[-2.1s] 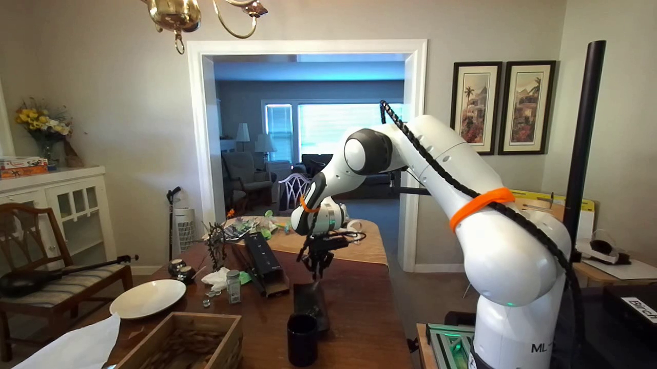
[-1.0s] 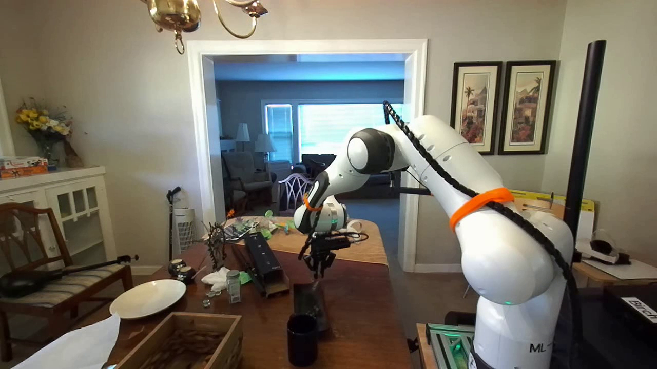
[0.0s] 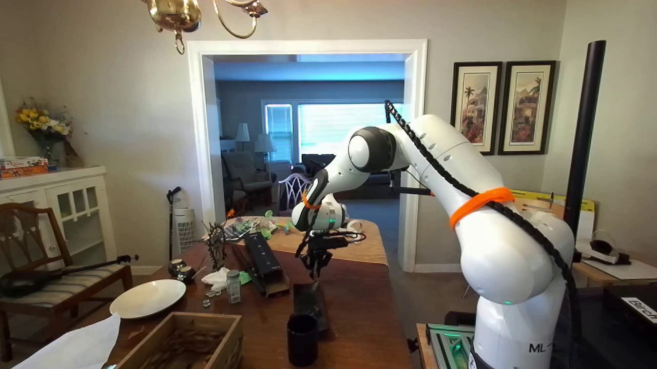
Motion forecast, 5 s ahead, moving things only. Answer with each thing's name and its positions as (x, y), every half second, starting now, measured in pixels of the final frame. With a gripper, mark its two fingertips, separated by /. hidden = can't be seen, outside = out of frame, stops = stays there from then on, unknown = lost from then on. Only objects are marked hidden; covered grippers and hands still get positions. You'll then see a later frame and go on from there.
gripper: (318, 276)/(313, 277) (317, 276)/(312, 278) (317, 277)/(312, 278) (317, 277)/(312, 278) (317, 277)/(312, 279) (317, 277)/(312, 279) (317, 277)/(312, 279) (322, 276)/(311, 278) (326, 272)/(307, 276) (332, 270)/(314, 274) (335, 278)/(322, 281)

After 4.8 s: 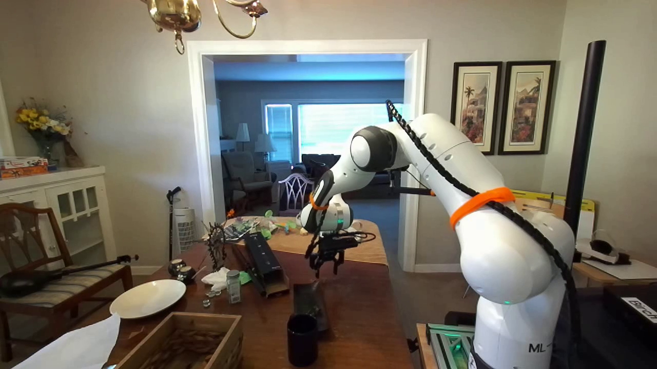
gripper: (335, 273)/(319, 277) (333, 282)/(326, 284) (336, 280)/(322, 283) (335, 278)/(320, 282) (327, 279)/(318, 281) (328, 276)/(311, 280) (322, 277)/(315, 279) (319, 277)/(318, 278) (321, 276)/(309, 280) (318, 278)/(307, 281) (312, 279)/(312, 279)

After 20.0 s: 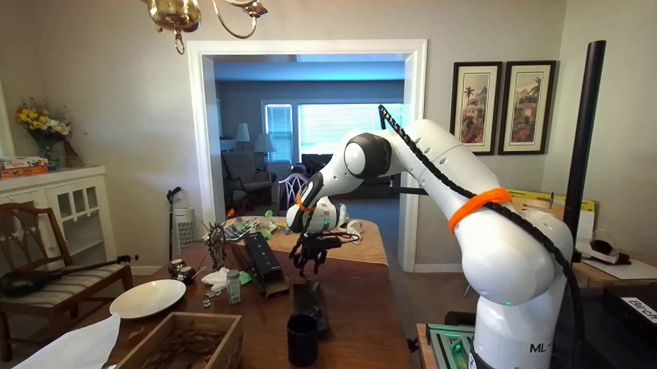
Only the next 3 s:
gripper: (316, 273)/(302, 276) (316, 273)/(302, 276) (318, 266)/(298, 270) (324, 261)/(305, 264) (330, 253)/(311, 256) (331, 251)/(314, 254) (333, 249)/(319, 253)

